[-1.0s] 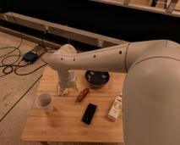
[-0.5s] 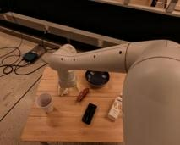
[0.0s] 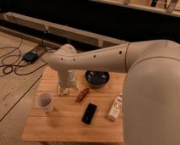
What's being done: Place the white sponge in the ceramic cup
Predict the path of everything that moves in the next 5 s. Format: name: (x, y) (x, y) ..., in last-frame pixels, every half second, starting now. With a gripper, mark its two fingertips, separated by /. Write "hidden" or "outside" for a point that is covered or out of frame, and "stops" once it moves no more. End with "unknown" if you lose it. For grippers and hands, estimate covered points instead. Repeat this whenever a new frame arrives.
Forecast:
robot's right gripper: (62, 95)/(80, 93) (62, 95)/(80, 93) (62, 95)/(80, 93) (62, 95)/(80, 93) (62, 95)/(80, 93) (59, 90)/(75, 86) (55, 85)/(70, 82) (55, 85)/(69, 83) (56, 85)/(69, 83) (58, 86)/(68, 84) (61, 85)/(66, 84)

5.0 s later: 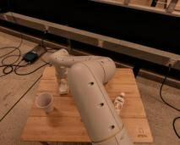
white sponge: (64, 86) (65, 80) (61, 81) (53, 85) (45, 93) (43, 96) (43, 97) (43, 97) (43, 98) (44, 100) (44, 100)
robot's right gripper: (61, 85)/(66, 84) (63, 79)/(67, 79) (60, 76)/(65, 75) (49, 81)/(54, 79) (39, 87)/(45, 85) (35, 90)/(41, 88) (33, 92)/(43, 87) (29, 93)/(46, 85) (31, 92)/(48, 84) (30, 92)/(48, 85) (33, 91)/(50, 84)

